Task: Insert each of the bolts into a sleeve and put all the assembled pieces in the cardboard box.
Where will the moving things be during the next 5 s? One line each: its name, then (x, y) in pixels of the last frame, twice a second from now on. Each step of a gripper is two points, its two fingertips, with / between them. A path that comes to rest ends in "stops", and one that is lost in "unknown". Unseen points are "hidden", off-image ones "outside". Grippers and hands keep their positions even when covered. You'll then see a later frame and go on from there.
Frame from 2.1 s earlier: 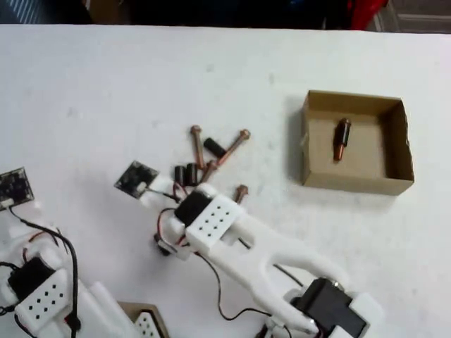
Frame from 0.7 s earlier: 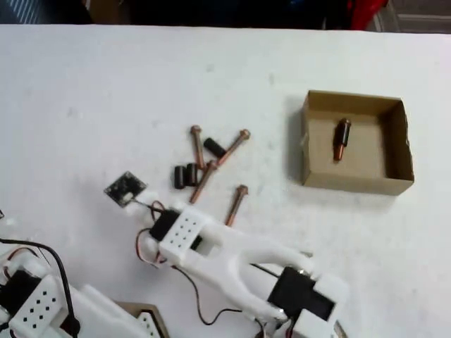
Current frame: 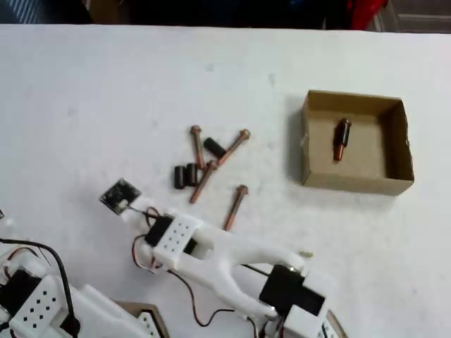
left gripper: (30, 258)/(39, 261) (30, 258)/(39, 261) (37, 244)/(46, 246) (58, 227)/(68, 229) (79, 212)/(89, 214) (102, 194)/(112, 197) (141, 173)/(150, 178) (183, 169)/(193, 176) (198, 167)/(209, 174) (199, 168)/(211, 175) (200, 168)/(213, 176)
right gripper: (183, 248)/(192, 238) (185, 234)/(193, 225) (217, 198)/(227, 189) (258, 184)/(270, 179) (271, 185)/(283, 180) (273, 188)/(286, 183) (270, 186)/(283, 181) (276, 184)/(289, 181) (280, 184)/(293, 181) stops

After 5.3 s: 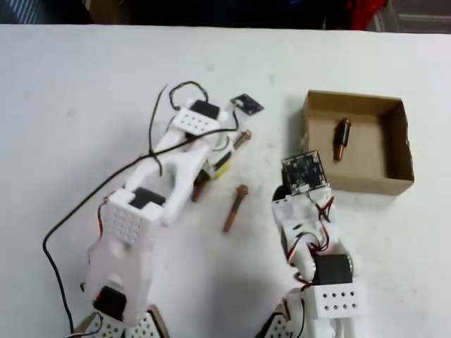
black sleeve: (287, 182) (287, 182) (285, 180) (275, 184) (259, 186) (242, 188) (222, 179) (210, 173) (209, 174) (209, 174) (208, 170)
copper bolt: (204, 181) (202, 176) (204, 160) (200, 152) hidden hidden (180, 141) (184, 136) (193, 137) stops
left gripper: (200, 169)/(214, 177) (202, 168)/(211, 174) (202, 154)/(211, 161) (203, 142)/(213, 148) (193, 142)/(203, 148) (183, 143)/(193, 149) (175, 134)/(188, 135) (175, 125)/(188, 126) (181, 123)/(195, 122) stops
right gripper: (280, 184)/(293, 181) (280, 184)/(293, 181) (279, 181)/(292, 177) (268, 187)/(281, 182) (253, 190)/(265, 184) (237, 193)/(249, 187) (215, 185)/(227, 177) (203, 180)/(215, 170) (202, 179)/(214, 169) (201, 178)/(214, 168) (200, 174)/(213, 164)

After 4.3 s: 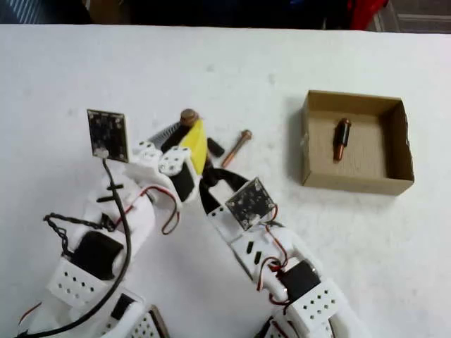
black sleeve: (209, 175) (208, 171) (209, 168) (209, 168) hidden hidden hidden (229, 157) (258, 147) (294, 137) (330, 127)
copper bolt: (198, 139) (196, 138) (197, 140) (202, 151) (204, 158) (205, 158) (210, 159) (229, 158) (259, 148) (295, 139) (331, 131)
left gripper: (185, 122)/(199, 120) (182, 122)/(196, 121) (184, 125)/(198, 124) (190, 135)/(205, 134) (191, 142)/(207, 140) (191, 142)/(213, 142) (184, 137)/(215, 141) (161, 134)/(182, 136) (135, 145)/(140, 146) (124, 167)/(130, 167) (113, 189)/(120, 189)
right gripper: (202, 179)/(214, 169) (200, 176)/(213, 165) (201, 171)/(213, 160) (200, 170)/(212, 159) (199, 169)/(212, 160) (200, 168)/(213, 159) (205, 165)/(219, 156) (220, 158)/(235, 151) (251, 147)/(265, 142) (289, 139)/(303, 136) (327, 131)/(340, 130)

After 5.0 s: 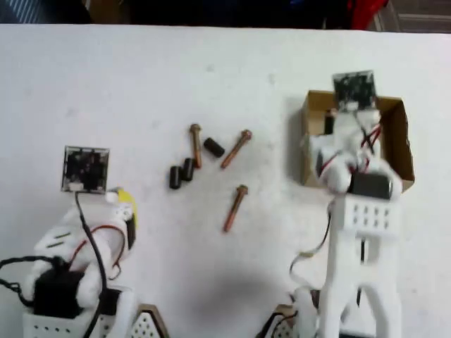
black sleeve: (330, 127) (327, 133) (325, 139) (323, 145) stops
copper bolt: (331, 131) (329, 137) (327, 143) (324, 149) stops
left gripper: (113, 189)/(120, 189) (113, 192)/(121, 191) (114, 194)/(122, 194) (115, 196)/(123, 196) (113, 197)/(121, 197) (110, 198)/(119, 198) stops
right gripper: (327, 131)/(340, 130) (324, 135)/(340, 134) (320, 139)/(340, 139) (317, 143)/(340, 144) (283, 144)/(302, 141) (248, 145)/(265, 139) (219, 148)/(234, 139) (210, 157)/(226, 146) (206, 158)/(223, 146) (207, 156)/(224, 144) (207, 153)/(223, 142)

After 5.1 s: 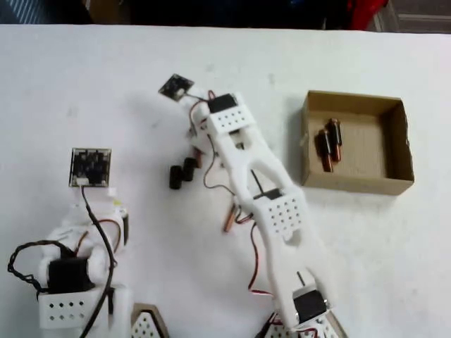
left gripper: (109, 201)/(117, 201) (109, 200)/(118, 200) (112, 200)/(120, 200) (115, 199)/(123, 200) (118, 199)/(126, 199) (118, 201)/(127, 202) (125, 202)/(133, 205) (154, 191)/(163, 196) (198, 187)/(208, 194) (228, 189)/(238, 197) (229, 187)/(239, 195)
right gripper: (207, 153)/(223, 142) (210, 151)/(221, 144) (224, 147)/(235, 140) (238, 143)/(250, 135) (252, 139)/(265, 131) (259, 166)/(272, 158) (266, 184)/(279, 176) (276, 193)/(289, 186) (281, 196)/(294, 190) (286, 196)/(300, 190) (291, 193)/(304, 188)

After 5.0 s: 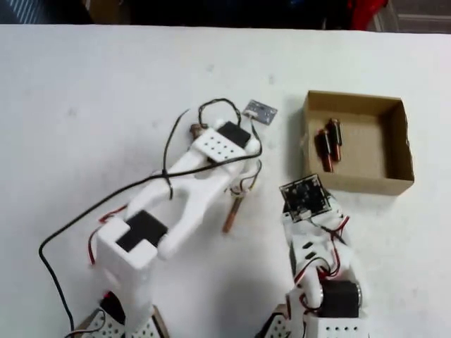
black sleeve: hidden hidden hidden hidden hidden hidden hidden (268, 189) (234, 191) (217, 187) (212, 185)
copper bolt: (235, 208) (235, 208) (235, 208) (235, 208) (234, 207) (226, 204) (199, 176) (177, 162) (171, 156) (180, 142) (195, 138)
left gripper: (229, 187)/(239, 195) (228, 188)/(247, 201) (230, 192)/(247, 204) (230, 193)/(247, 204) (233, 196)/(243, 203) (228, 193)/(237, 200) (202, 164)/(211, 171) (182, 146)/(192, 152) (174, 141)/(185, 145) (176, 129)/(189, 131) (187, 120)/(203, 121)
right gripper: (291, 193)/(304, 188) (293, 192)/(307, 187) (293, 192)/(307, 187) (293, 192)/(307, 187) (293, 192)/(307, 187) (288, 189)/(301, 184) (280, 183)/(293, 178) (258, 182)/(271, 176) (223, 185)/(236, 176) (205, 183)/(218, 172) (201, 180)/(214, 170)

